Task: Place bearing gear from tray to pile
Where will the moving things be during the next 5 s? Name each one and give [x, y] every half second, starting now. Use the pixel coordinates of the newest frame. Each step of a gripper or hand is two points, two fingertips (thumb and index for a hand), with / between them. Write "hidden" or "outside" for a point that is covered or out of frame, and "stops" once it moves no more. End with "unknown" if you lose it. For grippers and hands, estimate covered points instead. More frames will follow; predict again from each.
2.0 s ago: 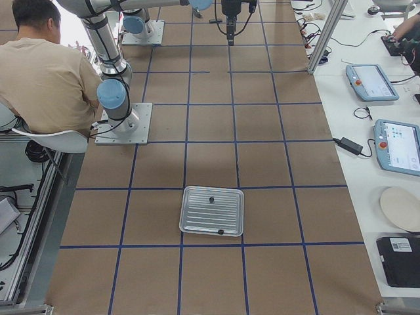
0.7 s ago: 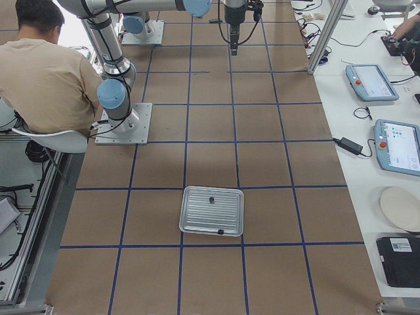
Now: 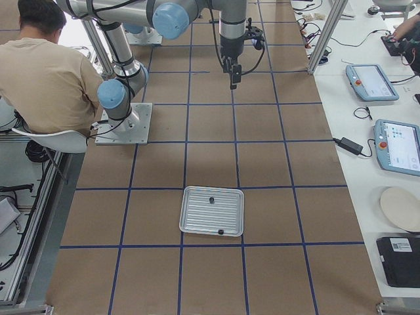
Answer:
small black bearing gear: [220, 232] [220, 232] [220, 232] [220, 232] [220, 232] [220, 232] hidden hidden hidden hidden [231, 78]
robot's right gripper: [226, 74]/[233, 90] [213, 120]/[227, 138] [212, 181]/[231, 196] [213, 218]/[234, 226] [213, 225]/[234, 230] [211, 228]/[230, 233] [212, 231]/[225, 234] [214, 232]/[221, 234] [213, 210]/[219, 214] [220, 143]/[225, 149] [226, 80]/[228, 85]

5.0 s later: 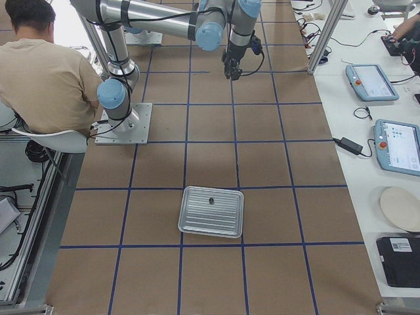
small black bearing gear: [231, 78] [231, 67] [231, 57] [224, 65] [220, 69] hidden hidden hidden [220, 69] hidden hidden
green-handled reaching tool: hidden hidden hidden hidden hidden hidden [67, 73] [56, 70] [46, 67] [48, 64] [61, 62]
seated person's left hand: outside outside outside outside [67, 79]/[74, 81] [66, 78]/[72, 79] [62, 77]/[69, 77] [53, 76]/[60, 75] [45, 75]/[51, 73] [47, 75]/[53, 71] [59, 74]/[65, 70]
robot's left gripper: outside outside outside outside outside [224, 23]/[226, 32] [223, 50]/[224, 59] [221, 61]/[221, 70] [220, 65]/[220, 72] [222, 66]/[222, 69] [227, 54]/[227, 56]
robot's right gripper: [226, 76]/[228, 81] [230, 52]/[231, 56] [229, 53]/[230, 57] [231, 50]/[232, 59] [237, 49]/[240, 61] [232, 83]/[237, 99] [216, 147]/[226, 165] [206, 185]/[218, 201] [205, 193]/[216, 206] [208, 198]/[213, 203] [214, 178]/[217, 182]

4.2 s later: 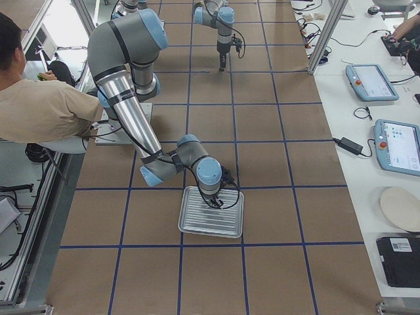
small black bearing gear: hidden hidden hidden [219, 107] [219, 74] [220, 68] [220, 65] [220, 65] [220, 65] [220, 65] hidden
green-handled reaching tool: [41, 66] [54, 63] [67, 61] [80, 63] [91, 73] [91, 73] [91, 73] [88, 71] [77, 58] [66, 45] [7, 38]
seated person's left hand: [41, 75]/[47, 72] [52, 75]/[59, 71] [64, 74]/[70, 69] [70, 73]/[74, 66] [61, 67]/[60, 60] [52, 63]/[49, 54] [45, 63]/[43, 53] [38, 68]/[43, 62] outside outside [3, 41]/[1, 34]
seated person's right hand: outside outside outside [77, 84]/[82, 81] [86, 88]/[91, 85] [86, 88]/[91, 85] [86, 88]/[91, 85] [85, 87]/[91, 85] [83, 84]/[88, 80] [80, 81]/[85, 76] outside
robot's left gripper: [221, 66]/[221, 71] [223, 64]/[223, 66] [230, 40]/[230, 42] [227, 17]/[227, 19] [221, 9]/[221, 11] [221, 9]/[221, 12] [227, 3]/[226, 10] [229, 12]/[230, 20] [227, 29]/[229, 38] [222, 51]/[223, 60] [220, 60]/[220, 69]
robot's right gripper: [207, 196]/[214, 204] [210, 196]/[213, 200] [216, 154]/[219, 158] [218, 101]/[220, 105] [220, 68]/[220, 71] [222, 55]/[222, 59] [220, 60]/[220, 63] [231, 47]/[229, 58] [234, 33]/[234, 45] [220, 36]/[220, 49] [220, 40]/[221, 52]

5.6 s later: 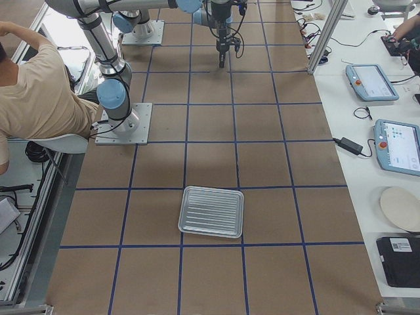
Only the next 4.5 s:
green-handled reaching tool: hidden hidden [19, 40] [22, 44] [25, 48] [27, 48] [27, 45] [27, 43] [20, 31] [11, 18]
seated person's left hand: [1, 32]/[0, 26] [15, 38]/[16, 31] [29, 44]/[31, 36] [32, 48]/[35, 40] [35, 52]/[38, 44] [36, 51]/[40, 44] [36, 49]/[40, 42] [37, 46]/[41, 40] [26, 33]/[30, 27] [13, 20]/[17, 14]
robot's left gripper: [221, 65]/[221, 69] [223, 59]/[223, 61] [230, 33]/[229, 35] [227, 12]/[227, 14] [224, 10]/[223, 11] [223, 10]/[222, 14] [226, 3]/[224, 9] outside/[232, 6] outside/[226, 2] outside

